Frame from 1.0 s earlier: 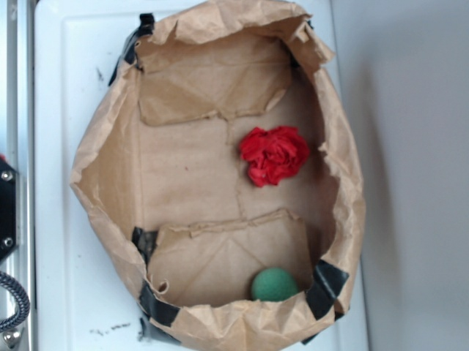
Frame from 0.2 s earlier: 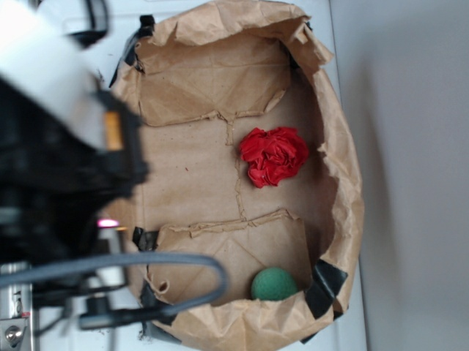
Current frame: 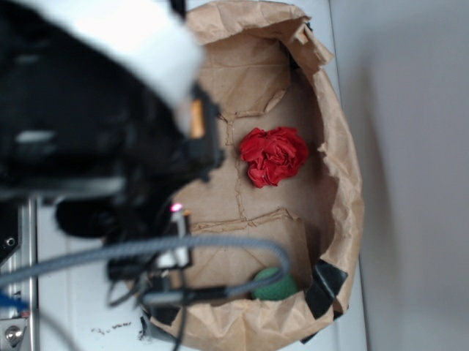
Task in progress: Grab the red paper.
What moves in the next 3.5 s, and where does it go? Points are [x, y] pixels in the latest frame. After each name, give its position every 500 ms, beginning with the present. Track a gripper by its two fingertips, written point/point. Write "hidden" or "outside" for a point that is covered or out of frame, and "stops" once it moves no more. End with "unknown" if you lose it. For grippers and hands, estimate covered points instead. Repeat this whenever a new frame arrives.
crumpled red paper: [273, 155] [273, 155] [273, 155] [273, 155] [271, 155] [277, 155] [270, 150] [233, 118]
black robot gripper: [192, 150]/[182, 230] [214, 129]/[201, 209] [253, 121]/[238, 186] [268, 123]/[253, 184] [282, 126]/[270, 184] [293, 137]/[283, 177] [273, 132]/[264, 167] [230, 96]/[221, 133]

